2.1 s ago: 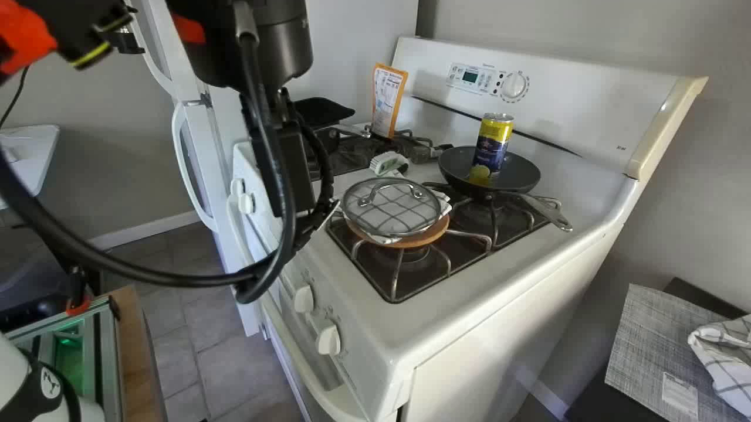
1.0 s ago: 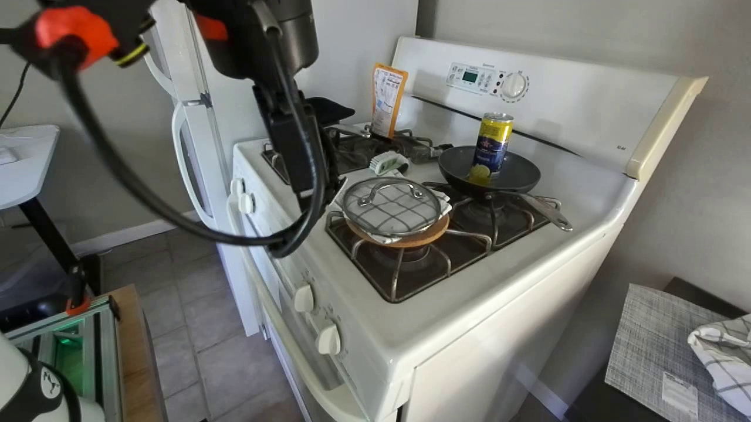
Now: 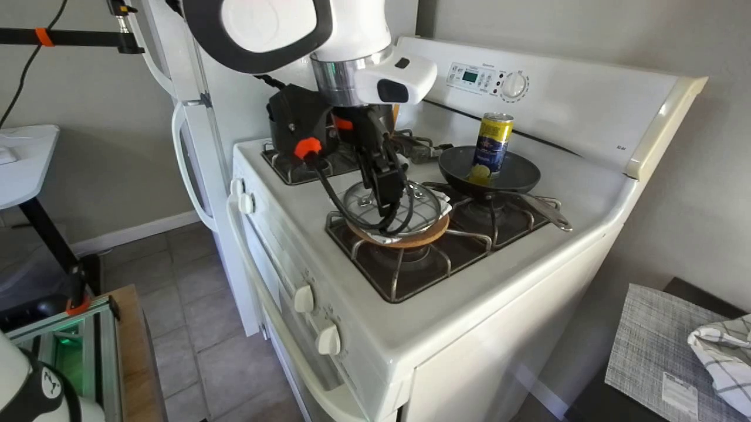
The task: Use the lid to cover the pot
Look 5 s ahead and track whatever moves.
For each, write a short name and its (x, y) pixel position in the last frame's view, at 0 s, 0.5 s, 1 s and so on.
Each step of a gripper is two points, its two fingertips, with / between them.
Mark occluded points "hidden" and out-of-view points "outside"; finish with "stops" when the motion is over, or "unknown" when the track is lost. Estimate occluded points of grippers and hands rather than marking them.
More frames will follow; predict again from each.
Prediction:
glass lid with metal handle: (391, 205) (392, 206) (391, 206) (387, 207) (388, 207) (389, 207) (390, 204) (389, 203) (388, 199) (385, 183) (368, 125)
gripper: (386, 213)/(371, 188) (391, 208)/(373, 177) (385, 212)/(376, 195) (376, 206)/(371, 199) (375, 216)/(356, 195) (371, 209)/(361, 199) (377, 208)/(366, 198) (377, 206)/(371, 200) (375, 200)/(370, 196) (372, 181)/(365, 177) (357, 123)/(349, 121)

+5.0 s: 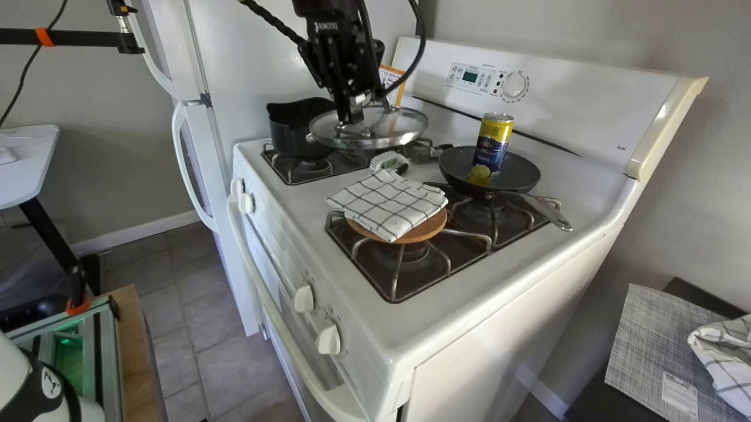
glass lid with metal handle: (368, 125) (319, 80) (316, 84) (309, 89) (309, 96) (309, 100) (303, 94) (299, 93) (305, 106) stops
gripper: (357, 123)/(349, 121) (311, 77)/(302, 77) (309, 82)/(301, 82) (307, 86)/(300, 86) (310, 98)/(303, 98) (310, 98)/(303, 98) (305, 90)/(298, 90) (298, 89)/(290, 90) (306, 107)/(299, 107) (303, 98)/(296, 98) (300, 106)/(293, 106)

